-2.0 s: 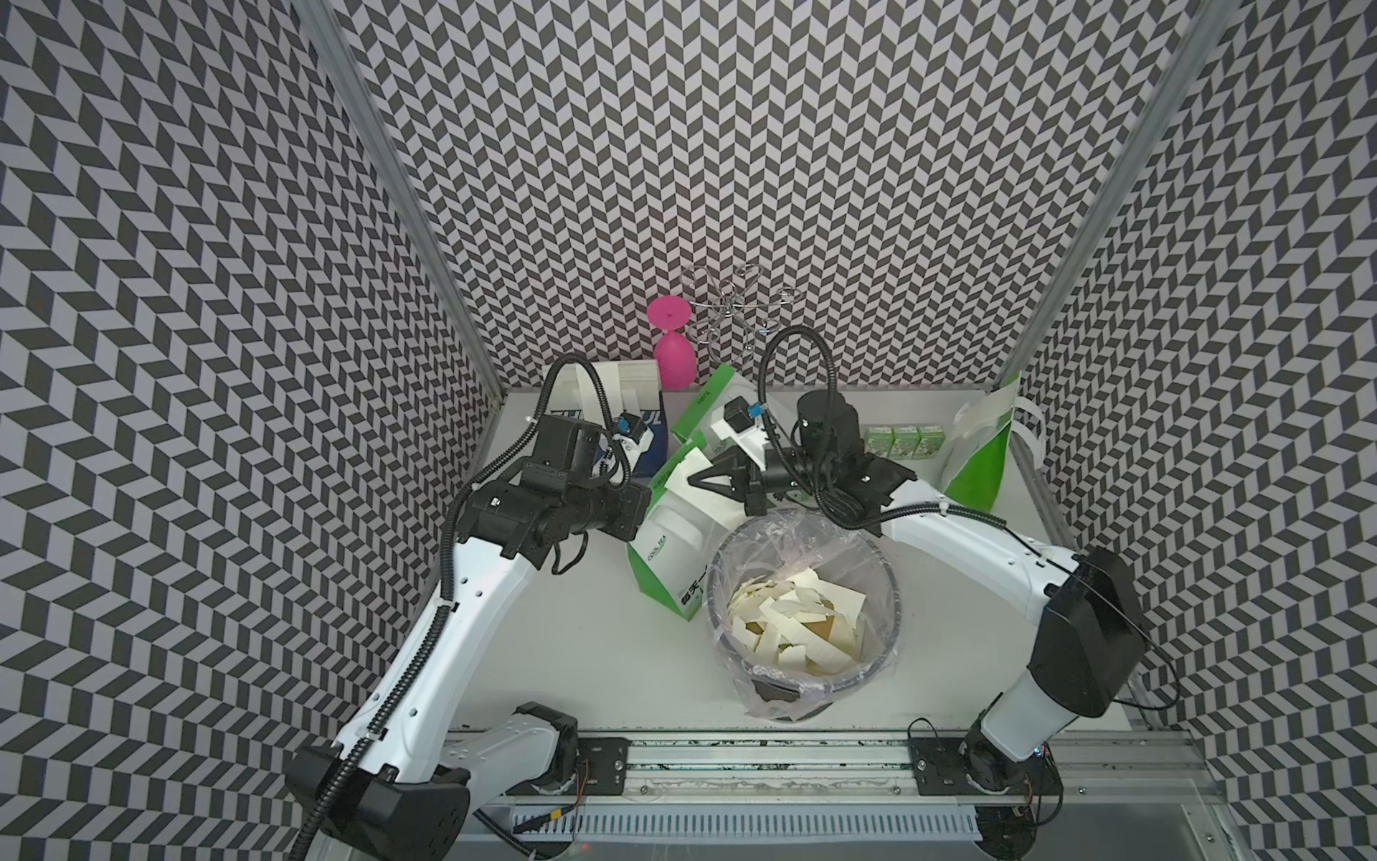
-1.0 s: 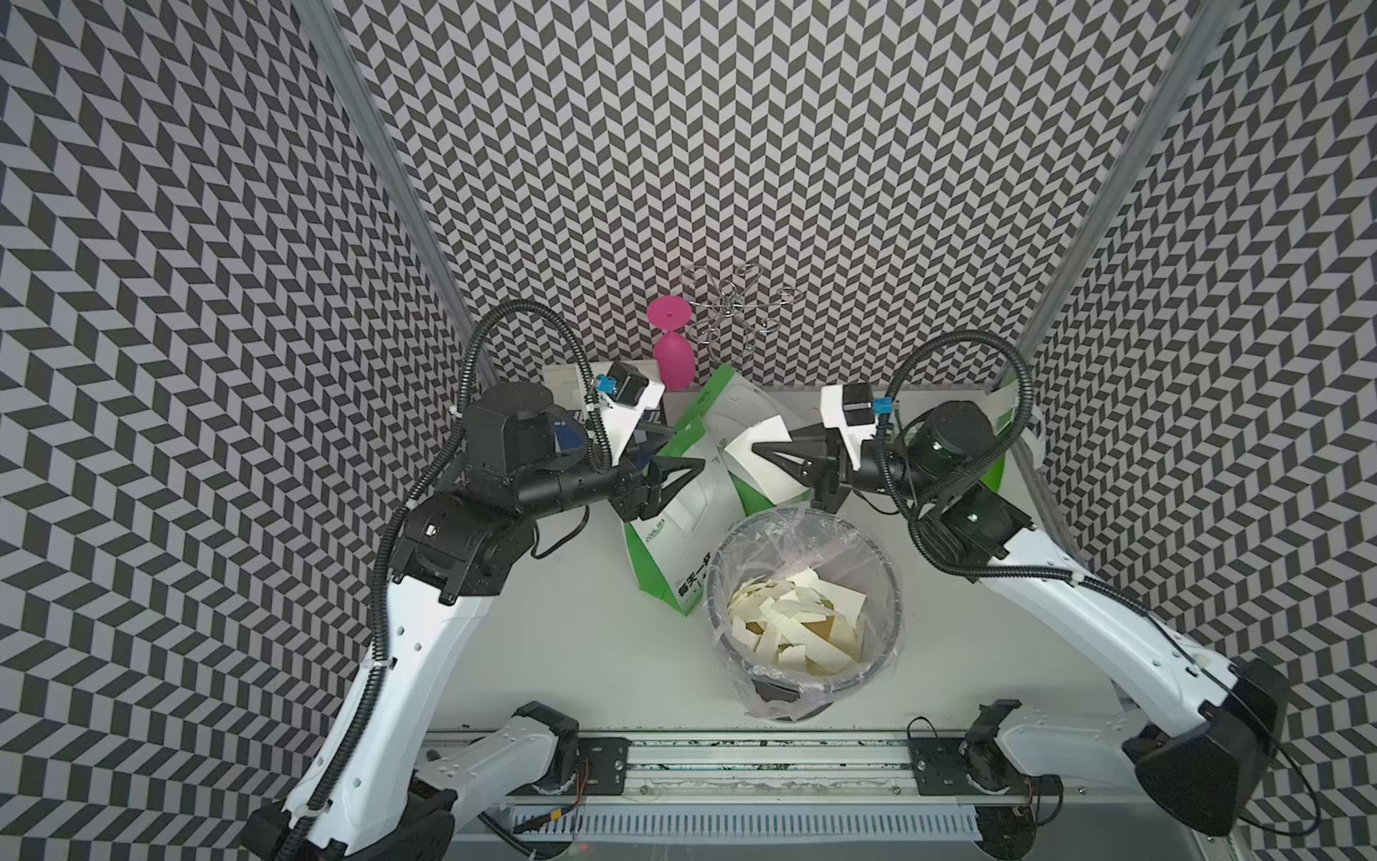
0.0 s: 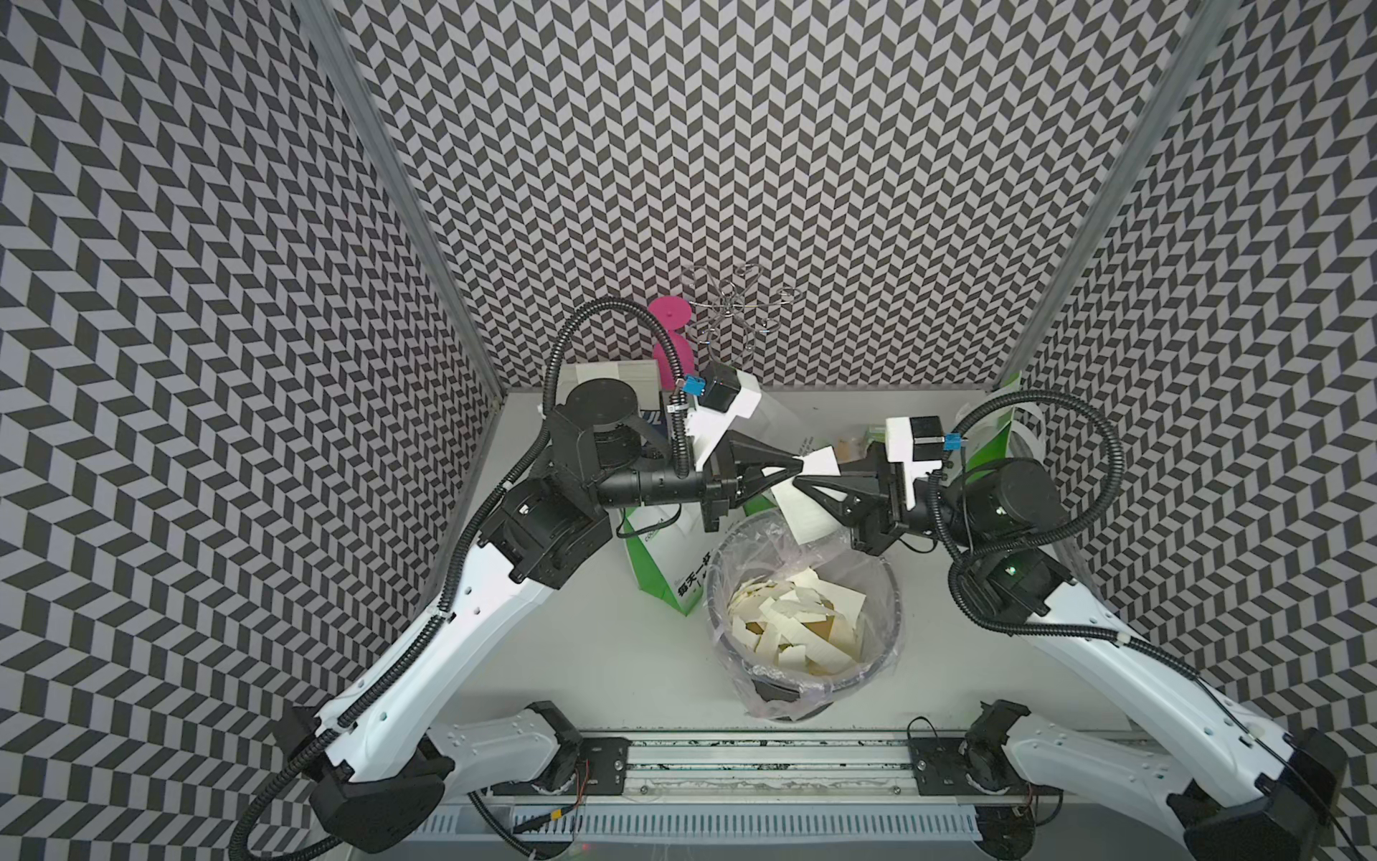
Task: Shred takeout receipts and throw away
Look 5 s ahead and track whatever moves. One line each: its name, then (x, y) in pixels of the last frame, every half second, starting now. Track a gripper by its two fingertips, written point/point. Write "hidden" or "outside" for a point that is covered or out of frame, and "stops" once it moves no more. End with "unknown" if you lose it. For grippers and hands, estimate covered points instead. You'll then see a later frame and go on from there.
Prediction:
white paper receipt: (809, 497) (809, 502) (790, 510) (783, 517) (792, 527) (796, 538) (779, 493) (716, 435) (749, 476) (777, 502) (780, 503)
robot's left gripper: (800, 462)/(801, 463) (797, 462)/(798, 464) (792, 474)/(793, 475) (787, 478)/(788, 480) (796, 483)/(797, 484) (793, 481)/(794, 483) (753, 435)/(754, 436) (724, 396)/(725, 397) (756, 430)/(757, 431) (790, 459)/(790, 461) (791, 465)/(792, 467)
robot's right gripper: (795, 478)/(795, 476) (803, 476)/(808, 442) (790, 473)/(790, 462) (792, 472)/(792, 471) (802, 487)/(802, 485) (804, 513)/(804, 511) (813, 553)/(814, 551) (817, 612)/(817, 611) (804, 575)/(805, 573) (806, 515)/(806, 513) (807, 496)/(808, 490)

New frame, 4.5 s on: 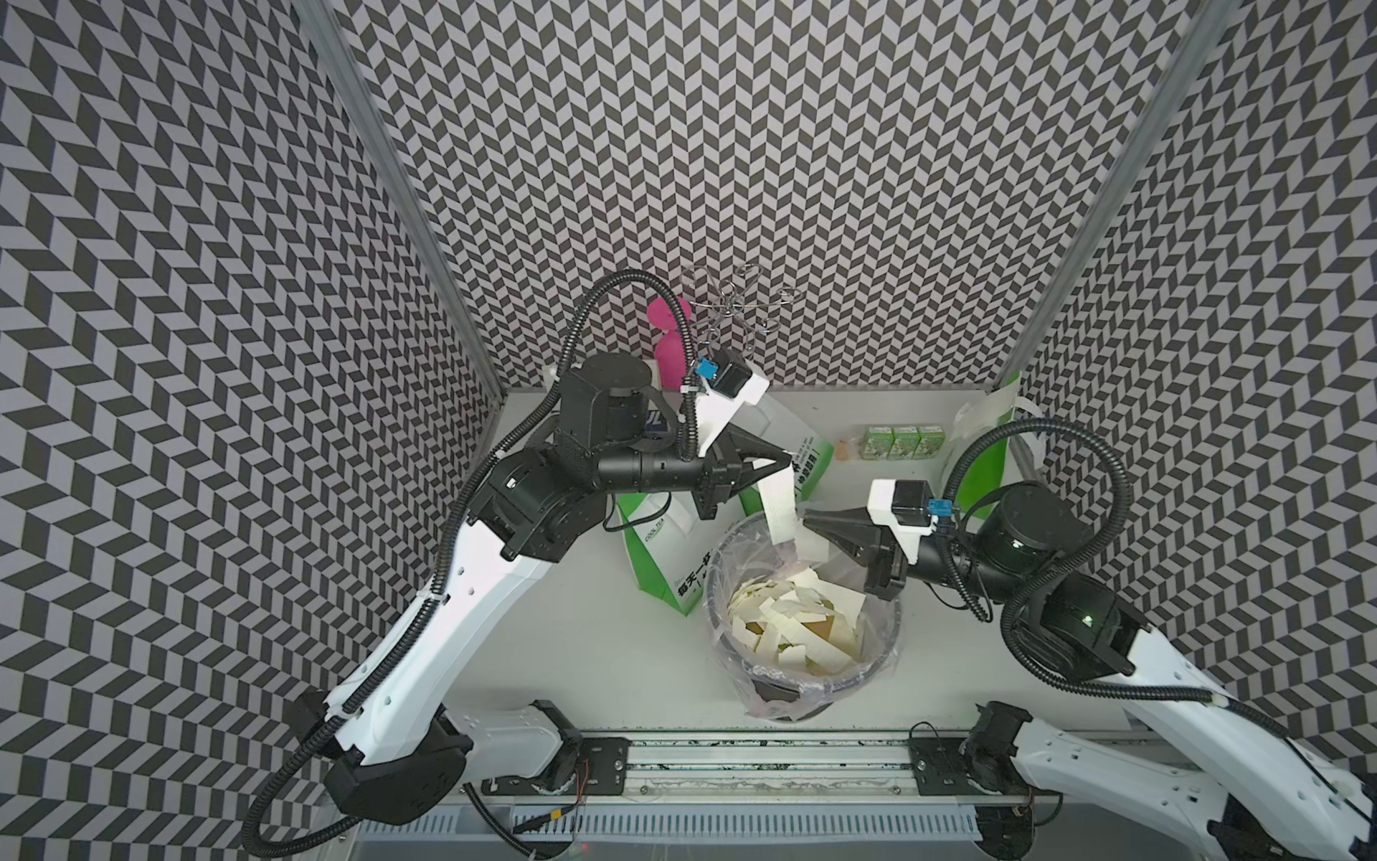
white paper receipt: (777, 502) (780, 503) (786, 501) (788, 488) (783, 475) (809, 464) (820, 491) (812, 532) (809, 548) (807, 547) (816, 529)
robot's left gripper: (788, 457)/(789, 459) (791, 466)/(792, 467) (798, 462)/(798, 463) (797, 457)/(798, 458) (770, 450)/(771, 451) (757, 449)/(758, 450) (787, 494)/(806, 529) (793, 492)/(807, 547) (815, 521)/(817, 550) (819, 539)/(819, 541) (812, 527)/(813, 528)
robot's right gripper: (804, 519)/(805, 517) (807, 495)/(808, 492) (786, 521)/(788, 491) (784, 511)/(784, 509) (788, 484)/(788, 482) (835, 469)/(836, 467) (826, 525)/(827, 523) (828, 543)/(828, 541) (827, 553)/(827, 551) (824, 547)/(823, 545) (827, 531)/(829, 500)

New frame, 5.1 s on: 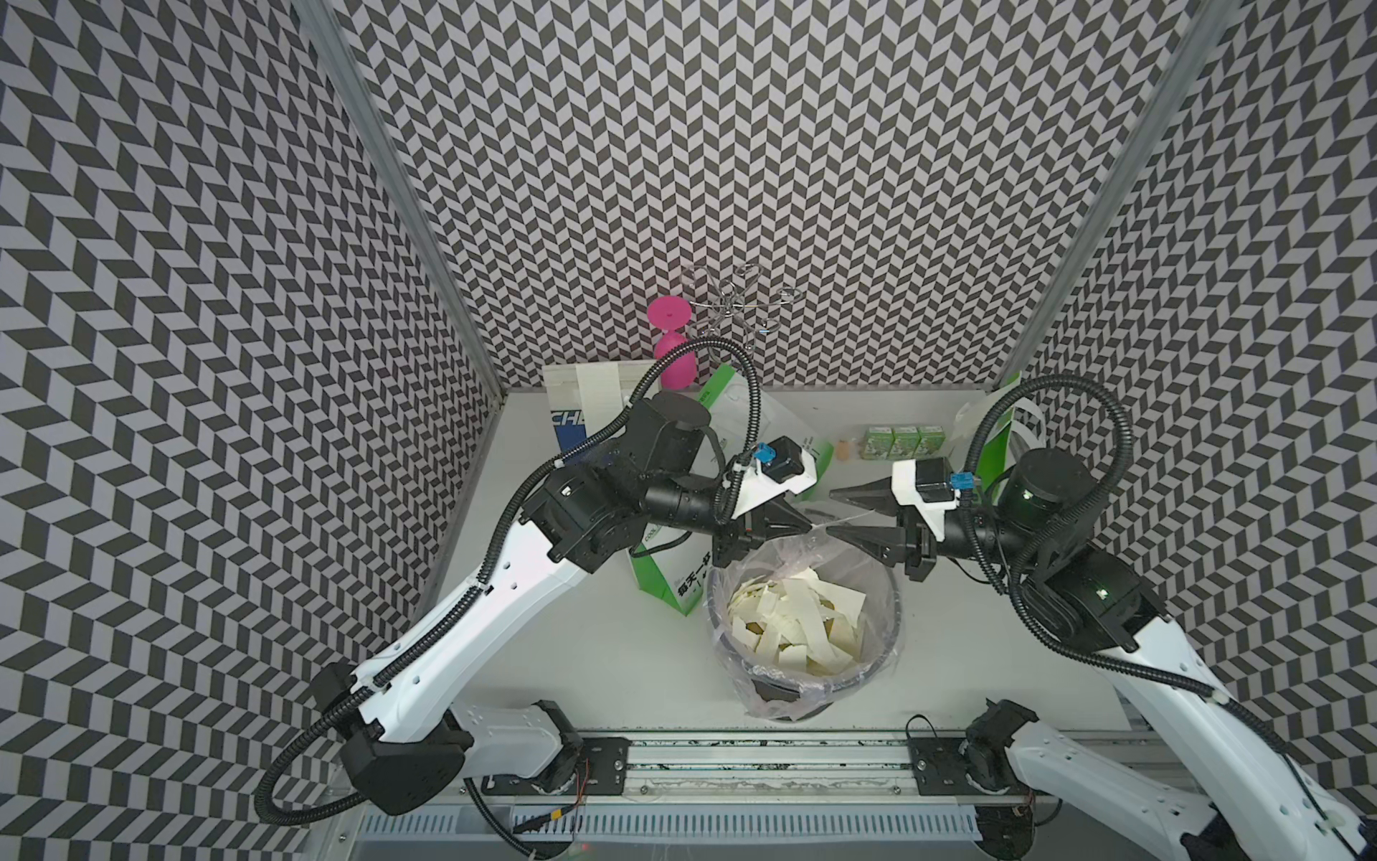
white paper receipt: (818, 525) (813, 519) (809, 514) (800, 514) (793, 565) (792, 591) stops
robot's left gripper: (810, 527)/(810, 529) (807, 528)/(807, 530) (808, 512)/(808, 514) (779, 496)/(780, 498) (800, 536)/(810, 562) (709, 453)/(737, 482) (561, 382)/(599, 400) (546, 361)/(577, 382) (551, 361)/(576, 384) (559, 369)/(582, 392) (522, 351)/(550, 376)
robot's right gripper: (827, 527)/(830, 497) (824, 515)/(824, 513) (821, 523)/(821, 521) (849, 519)/(850, 516) (821, 570)/(828, 533) (799, 554)/(815, 503) (740, 469)/(763, 429) (717, 442)/(743, 402) (719, 435)/(742, 399) (717, 442)/(736, 407) (718, 444)/(735, 409)

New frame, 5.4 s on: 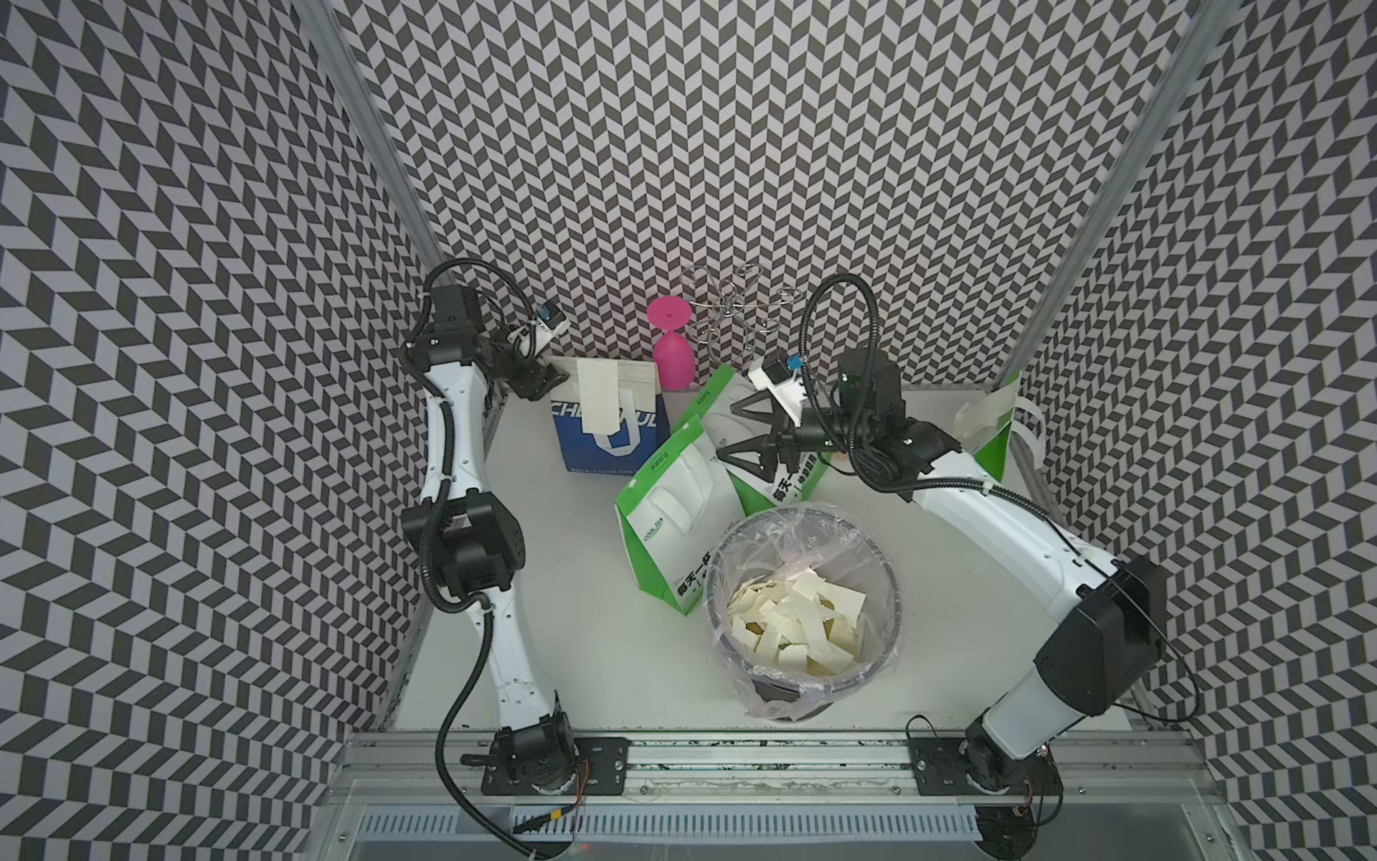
white paper receipt: (598, 396) (604, 397) (612, 400) (625, 408) (635, 429) (637, 433) (639, 431) (639, 430) (641, 426) stops
blue and white takeout bag: (607, 418) (610, 420) (615, 423) (626, 431) (631, 446) stops
robot's left gripper: (544, 349)/(566, 375) (564, 359)/(578, 378) (574, 386)/(579, 393) (593, 405)/(593, 406) (603, 432)/(604, 433) (609, 437)/(610, 438) (611, 436)/(612, 437) (612, 435)/(613, 436) (617, 432)/(618, 433) stops
robot's right gripper: (718, 449)/(732, 412) (715, 457)/(725, 421) (715, 457)/(723, 422) (709, 446)/(716, 415) (682, 419)/(692, 397) (640, 418)/(654, 400) stops

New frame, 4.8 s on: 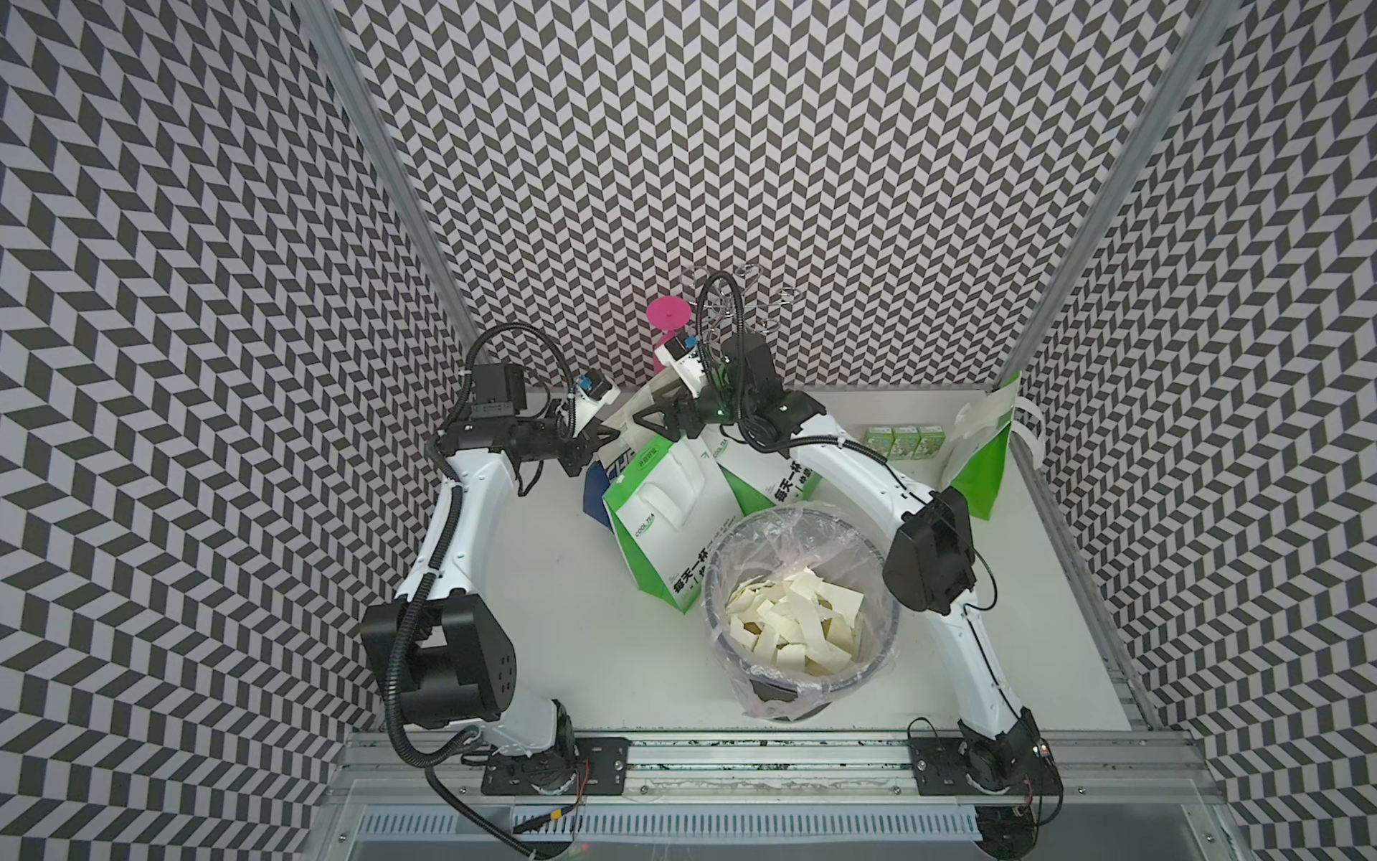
white paper receipt: (643, 422) (643, 418) (648, 422) (651, 418) (653, 414) (659, 404) (671, 390) (711, 399) (740, 427) (746, 442) (745, 443)
robot's left gripper: (618, 432)/(619, 433) (625, 422)/(625, 423) (626, 423)/(626, 424) (613, 426)/(614, 427) (601, 428)/(602, 429) (593, 418)/(611, 434) (584, 390)/(610, 415) (657, 367)/(679, 406) (743, 385)/(756, 420) (775, 404)/(778, 414) (770, 403)/(774, 413)
robot's right gripper: (634, 414)/(652, 398) (635, 416)/(649, 400) (641, 406)/(643, 404) (646, 414)/(646, 414) (652, 397)/(652, 397) (654, 388)/(656, 385) (675, 363)/(676, 360) (714, 377)/(716, 373) (758, 411)/(759, 407) (763, 421)/(764, 417) (763, 421)/(764, 417)

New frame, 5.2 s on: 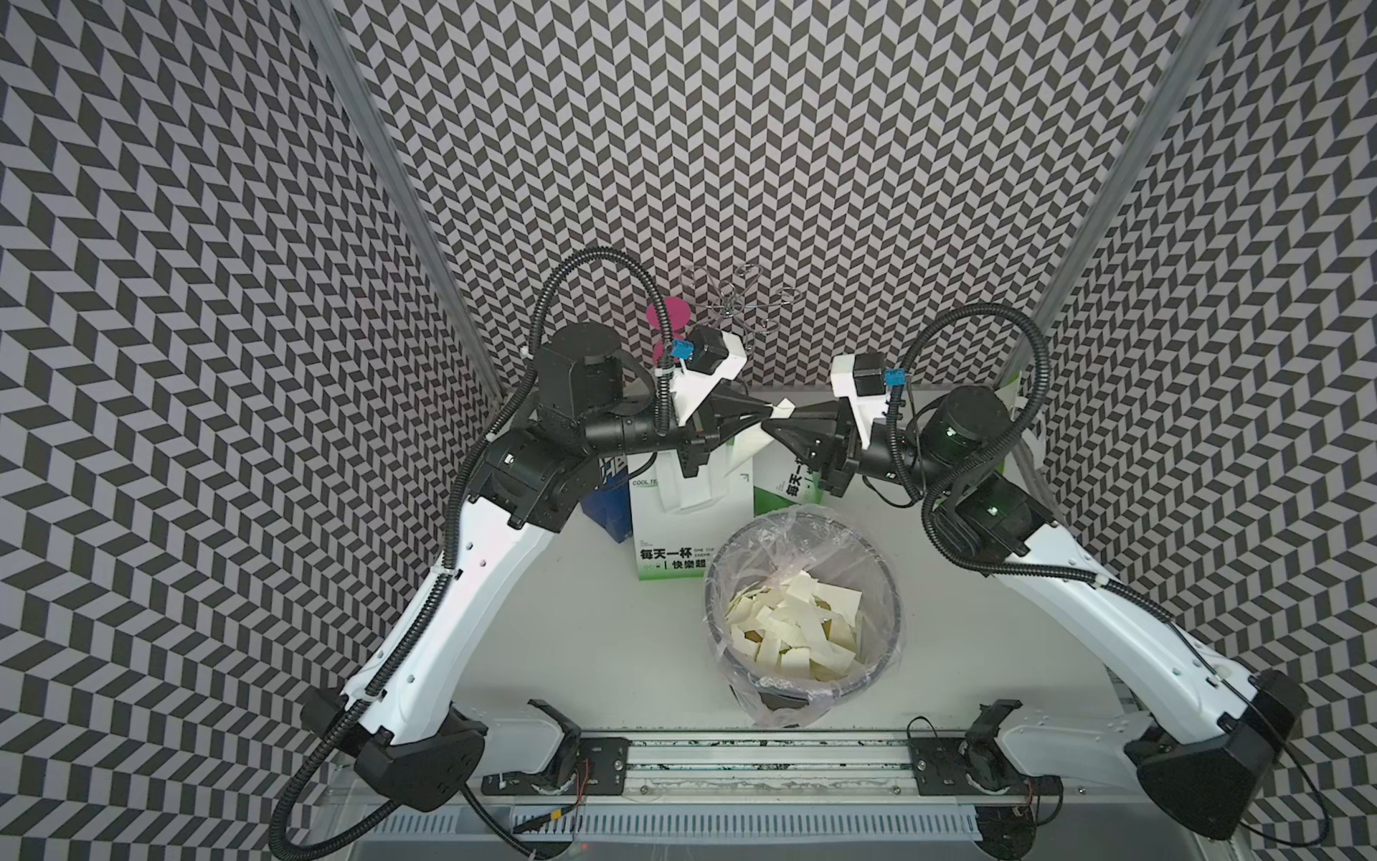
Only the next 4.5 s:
white paper receipt: (744, 443) (741, 453) (738, 465) (738, 471) (745, 470) (751, 470) (740, 466) (733, 468) (774, 486) (798, 502)
robot's left gripper: (770, 409)/(771, 411) (769, 414)/(769, 416) (769, 437)/(769, 438) (771, 437)/(771, 439) (768, 436)/(768, 437) (758, 425)/(758, 426) (741, 420)/(742, 420) (750, 416)/(751, 417) (803, 450)/(803, 452) (813, 453)/(813, 455)
robot's right gripper: (763, 421)/(764, 417) (776, 436)/(788, 397) (793, 472)/(784, 420) (780, 460)/(775, 439) (768, 438)/(767, 436) (769, 457)/(769, 455) (839, 479)/(840, 476) (866, 479)/(866, 477) (787, 547)/(792, 500) (791, 529)/(790, 511)

